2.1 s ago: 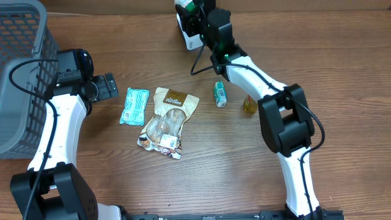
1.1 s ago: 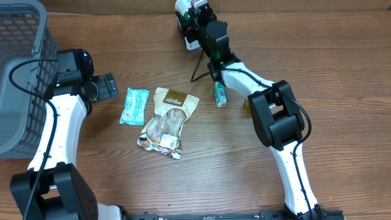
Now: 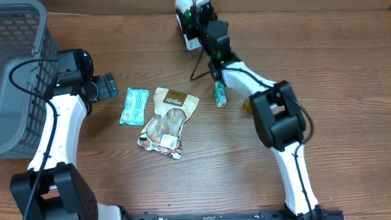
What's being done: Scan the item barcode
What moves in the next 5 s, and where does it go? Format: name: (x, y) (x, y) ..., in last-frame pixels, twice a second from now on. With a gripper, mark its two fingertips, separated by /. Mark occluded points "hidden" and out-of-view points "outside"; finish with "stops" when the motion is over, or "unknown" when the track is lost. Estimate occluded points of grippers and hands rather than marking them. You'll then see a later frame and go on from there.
small jar with green lid: (185, 5) hidden hidden (303, 89) (297, 105) stops
robot's right gripper: (183, 9)/(199, 2) outside (286, 51)/(305, 56) (296, 87)/(313, 95) (291, 104)/(307, 112) (286, 102)/(311, 114) (288, 97)/(315, 110) (269, 78)/(298, 85) (253, 82)/(283, 84) (245, 90)/(273, 90) (242, 95)/(271, 95)

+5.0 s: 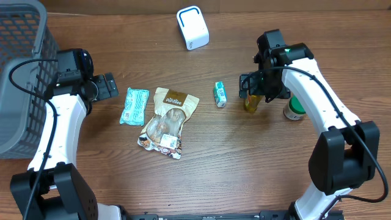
bottle of yellow liquid: (254, 97) (254, 97) (254, 97) (254, 97) (254, 97) (249, 98) (239, 102) (227, 101) (225, 102) stops
robot's right gripper: (242, 95)/(271, 95) (245, 92)/(270, 92) (249, 93)/(266, 92) (251, 92)/(264, 92) (252, 92)/(263, 92) (249, 92)/(257, 92) (241, 95)/(248, 96) (237, 92)/(241, 94) stops

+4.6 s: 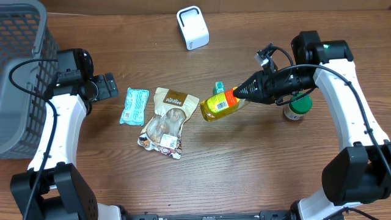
bottle of yellow liquid: (225, 103) (224, 103) (224, 104) (224, 105) (224, 106) (224, 104) (224, 102) (223, 97) (218, 54) (215, 23) hidden
robot's right gripper: (236, 94)/(239, 96) (236, 94)/(239, 96) (236, 94)/(239, 96) (235, 96)/(238, 97) (235, 96)/(238, 98) (235, 95)/(238, 96) (235, 94)/(238, 95) (235, 92)/(238, 92) (231, 56)/(237, 56) (206, 2)/outside (197, 6)/outside

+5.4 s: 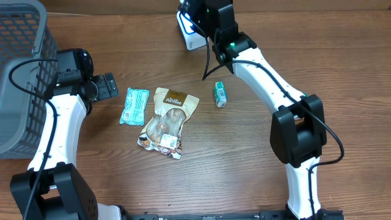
bottle of yellow liquid: hidden (196, 3) hidden hidden (237, 22) (278, 78) (284, 80) stops
robot's right gripper: (197, 10)/(202, 3) (195, 15)/(198, 7) (197, 14)/(201, 7) (202, 12)/(208, 6) (249, 35)/(257, 31) (279, 75)/(288, 75) (276, 74)/(303, 76) (272, 55)/(299, 60) (218, 71)/(241, 69) (197, 92)/(224, 85) (201, 85)/(220, 80)

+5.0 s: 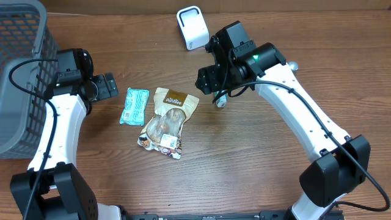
robot's right gripper: (201, 85)/(220, 80) (202, 84)/(230, 76) (203, 83)/(230, 76) (207, 81)/(231, 75) (210, 81)/(232, 75) (208, 84)/(235, 76) (211, 83)/(231, 77) (214, 80)/(231, 75) (220, 79)/(236, 74) (232, 76)/(245, 74) (232, 83)/(243, 83)

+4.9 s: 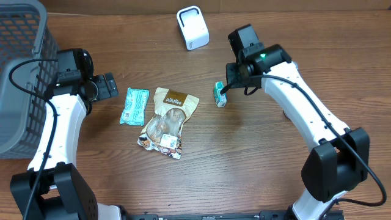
robot's right gripper: (232, 80)/(244, 79) (231, 94)/(241, 93) (230, 93)/(240, 92) (229, 91)/(240, 90) (232, 90)/(243, 89) stops

